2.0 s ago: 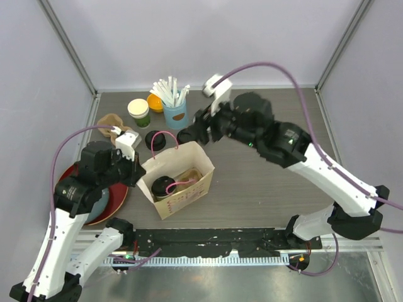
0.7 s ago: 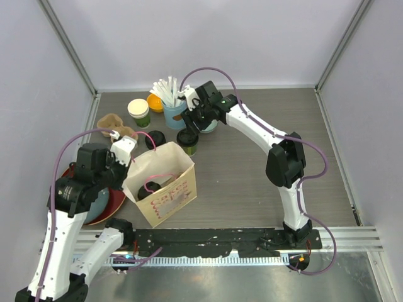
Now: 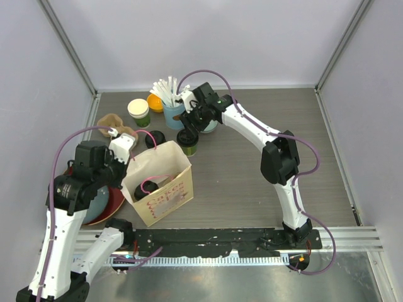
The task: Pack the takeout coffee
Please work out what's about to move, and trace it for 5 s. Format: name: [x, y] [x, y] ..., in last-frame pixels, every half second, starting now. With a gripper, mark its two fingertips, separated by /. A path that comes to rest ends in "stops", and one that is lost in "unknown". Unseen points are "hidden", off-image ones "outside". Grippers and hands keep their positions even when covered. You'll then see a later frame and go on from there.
paper bag with pink handles: [158, 183] [158, 182] [159, 181] [160, 181] [164, 180] [168, 180] [167, 179] [163, 176] stops
green coffee cup with black lid: [188, 142] [188, 142] [187, 142] [201, 150] [215, 159] [214, 158] [211, 157] stops
black-lidded coffee cup: [148, 193] [148, 193] [149, 192] [150, 191] [154, 190] [158, 189] [158, 187] [153, 185] stops
robot's left gripper: [126, 173]/[126, 173] [128, 172]/[128, 172] [129, 171]/[129, 171] [130, 171]/[130, 171] [135, 170]/[135, 170] [142, 167]/[142, 167] [140, 167]/[140, 167] [132, 166]/[132, 166] stops
robot's right gripper: [187, 136]/[194, 128] [187, 136]/[192, 130] [187, 135]/[191, 131] [201, 143]/[206, 139] [222, 155]/[227, 151] [228, 160]/[234, 157] [209, 146]/[213, 134] [197, 138]/[205, 133] [204, 137]/[212, 136] [204, 145]/[209, 144] [203, 146]/[207, 145]

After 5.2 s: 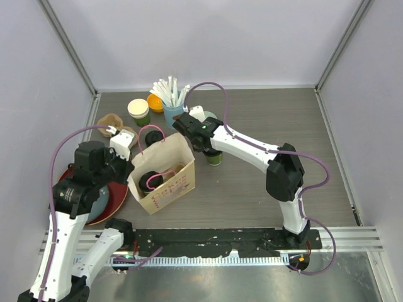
paper bag with pink handles: [162, 174] [162, 174] [168, 175] [172, 176] [175, 178] stops
green coffee cup with black lid: [213, 153] [219, 158] [220, 137] [208, 142] [195, 151] [188, 163] [188, 169] [188, 172] [189, 174] [190, 176] [191, 176]
black-lidded coffee cup: [152, 183] [153, 183] [157, 184] [161, 184] [165, 184] stops
robot's left gripper: [134, 166]/[134, 166] [135, 166]/[135, 166] [144, 167]/[144, 167] [150, 165]/[150, 165] [150, 165]/[150, 165] [148, 164]/[149, 164] stops
robot's right gripper: [204, 146]/[206, 146] [208, 151]/[209, 150] [213, 134]/[214, 134] [213, 121]/[214, 120] [195, 149]/[196, 148] [185, 165]/[185, 164] [188, 172]/[188, 171] [184, 174]/[184, 173] [185, 177]/[187, 170] [178, 163]/[182, 154] [176, 145]/[181, 134]

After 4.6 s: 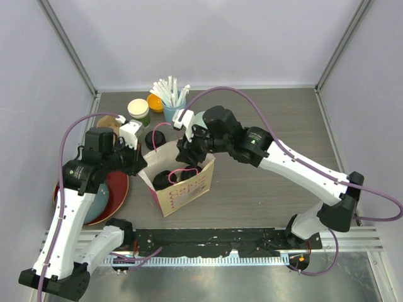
blue straw holder: [175, 113] [175, 113] [175, 113] [175, 113] [175, 113] [176, 113] [171, 118] [165, 125] stops
white wrapped straw: [174, 99] [174, 99] [174, 99] [174, 99] [174, 99] [173, 100] [168, 95] [164, 87] [200, 87] [197, 113] [191, 141]
white wrapped straw: [167, 100] [167, 100] [167, 100] [167, 100] [167, 100] [167, 100] [163, 105] [158, 110] stops
robot's left gripper: [146, 163]/[146, 163] [146, 163]/[146, 163] [144, 163]/[147, 165] [138, 159]/[149, 165] [112, 160]/[129, 162] [102, 169]/[122, 168] [102, 164]/[122, 162] [104, 163]/[124, 162] [105, 163]/[125, 162] [107, 163]/[127, 162] [111, 154]/[130, 153]
robot's right gripper: [177, 159]/[180, 149] [177, 141]/[182, 130] [180, 119]/[189, 108] [191, 82]/[202, 76] [170, 93]/[179, 88] [163, 100]/[171, 93] [166, 100]/[167, 100] [167, 77]/[167, 76] [213, 76]/[213, 76] [195, 128]/[195, 128] [190, 132]/[202, 118]

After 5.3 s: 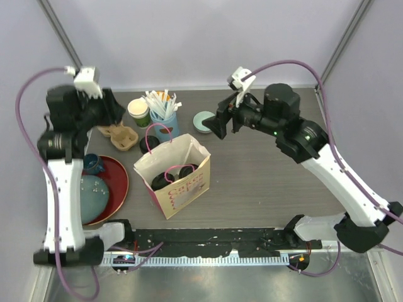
robot's left gripper: [114, 109]/[125, 108] [137, 102]/[141, 102] [142, 92]/[145, 92] [146, 100]/[150, 100] [148, 100]/[151, 100] [152, 98]/[154, 99] [154, 97]/[154, 97] [151, 92]/[151, 92] [148, 84]/[149, 84] [153, 93]/[159, 96] [153, 94]/[159, 97]
robot's right gripper: [203, 121]/[218, 104] [205, 121]/[222, 105] [204, 116]/[221, 102] [204, 117]/[222, 103] [204, 117]/[222, 103] [204, 119]/[221, 105] [203, 121]/[219, 107] [204, 124]/[220, 110] stops

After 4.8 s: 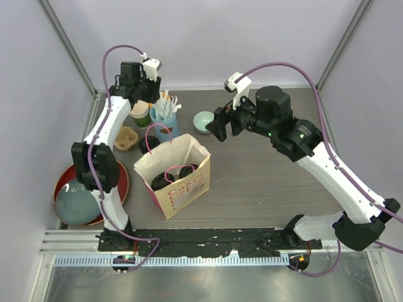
white wrapped straw: [161, 110] [161, 110] [161, 110] [161, 107] [156, 100] [148, 98] [144, 101] [165, 109] [189, 119] [184, 148] [183, 160]
robot's left gripper: [153, 94]/[159, 96] [154, 94]/[160, 96] [154, 95]/[158, 97] [157, 98]/[157, 98] [149, 86]/[149, 86] [137, 78]/[137, 78] [139, 97]/[139, 97] [127, 87]/[149, 106] [108, 100]/[133, 107] [104, 110]/[129, 114] [106, 114]/[129, 117]
robot's right gripper: [207, 126]/[223, 112] [206, 128]/[221, 113] [206, 129]/[221, 114] [206, 129]/[222, 114] [207, 128]/[222, 113] [184, 113]/[198, 93] [139, 106]/[146, 90] [151, 91]/[151, 91] [212, 93]/[212, 93] [182, 148]/[183, 146] [193, 128]/[212, 116]

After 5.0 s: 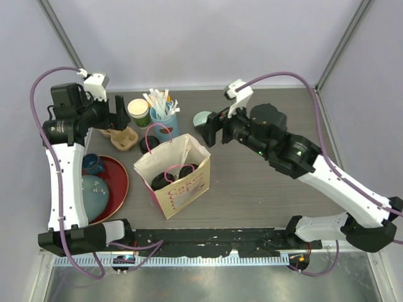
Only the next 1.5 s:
robot's left gripper: [106, 115]/[130, 118] [114, 144]/[135, 145] [120, 150]/[139, 148] [122, 146]/[141, 144]
robot's right gripper: [198, 126]/[217, 113] [271, 120]/[295, 122] [277, 145]/[297, 152] [281, 147]/[300, 156]

